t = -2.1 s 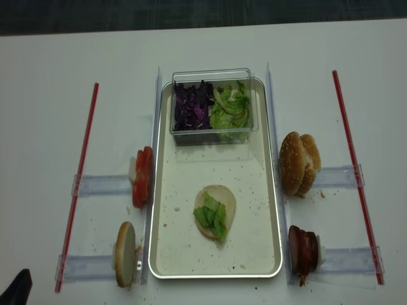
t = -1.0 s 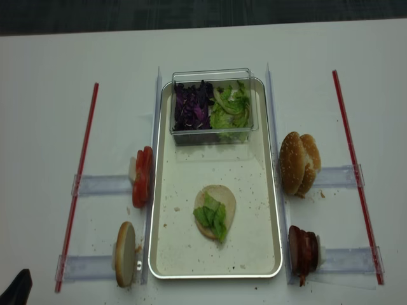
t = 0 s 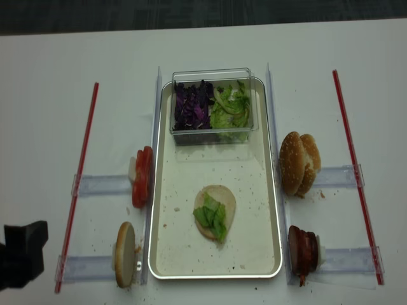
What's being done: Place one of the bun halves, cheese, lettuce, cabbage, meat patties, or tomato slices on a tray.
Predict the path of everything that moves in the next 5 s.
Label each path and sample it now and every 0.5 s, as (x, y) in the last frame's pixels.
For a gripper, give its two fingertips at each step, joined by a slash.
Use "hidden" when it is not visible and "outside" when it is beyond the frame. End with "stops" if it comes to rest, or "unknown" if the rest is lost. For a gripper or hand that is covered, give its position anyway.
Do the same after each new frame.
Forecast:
black robot gripper: (39, 224)/(46, 223) (52, 184)/(67, 177) (53, 173)/(86, 169) (58, 170)/(92, 167) (82, 161)/(114, 161) (108, 151)/(137, 154) (125, 162)/(152, 166) (132, 172)/(159, 176) (137, 171)/(163, 176) (140, 175)/(165, 179) (141, 176)/(160, 179)

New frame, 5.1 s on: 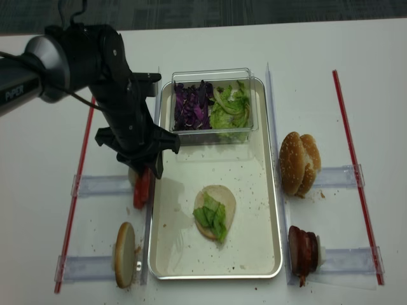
red tomato slice: (146, 175) (146, 175) (145, 174) (147, 166) (150, 151) (158, 148) (181, 141) (198, 135) (209, 159) (217, 184) (219, 196)
black robot gripper: (141, 176)/(159, 179) (142, 175)/(149, 176) (141, 174)/(148, 175) (143, 165)/(149, 166) (146, 150)/(151, 151) (154, 149)/(158, 150) (178, 143)/(182, 142) (195, 138)/(199, 135) (206, 162)/(211, 158) (213, 188)/(217, 182) (214, 201)/(219, 194)

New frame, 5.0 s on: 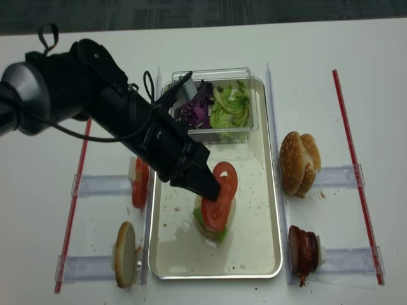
red tomato slice: (219, 196) (205, 180) (208, 197) (215, 206) (219, 211) (216, 212) (212, 213) (213, 209) (214, 205) stops
black robot gripper: (214, 201)/(219, 194) (201, 184)/(205, 177) (204, 199)/(208, 192) (212, 207)/(216, 200) (216, 212)/(220, 206) (213, 213)/(216, 207) (208, 214)/(212, 208) (209, 210)/(213, 204) (211, 205)/(214, 199) stops

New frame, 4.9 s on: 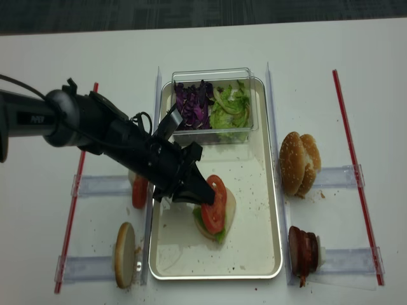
black robot gripper: (210, 205)/(214, 199) (206, 207)/(217, 198) (204, 212)/(219, 201) (202, 217)/(220, 203) (200, 221)/(222, 205) (184, 189)/(211, 188) (169, 157)/(201, 170) (152, 129)/(189, 154) (134, 121)/(172, 143) (111, 114)/(151, 131) (76, 111)/(120, 119)

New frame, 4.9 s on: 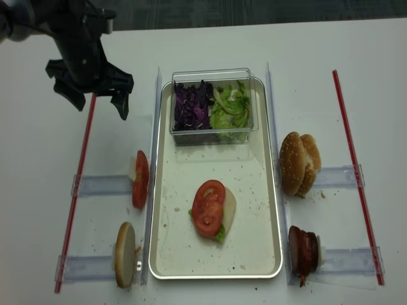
black robot gripper: (81, 111)/(124, 119) (62, 112)/(107, 116) (55, 112)/(100, 114) (46, 94)/(94, 98) (32, 103)/(84, 107) (33, 162)/(73, 164) (51, 219)/(65, 217) (50, 245)/(60, 244) (49, 271)/(55, 270) (43, 274)/(49, 273) (39, 275)/(44, 275)

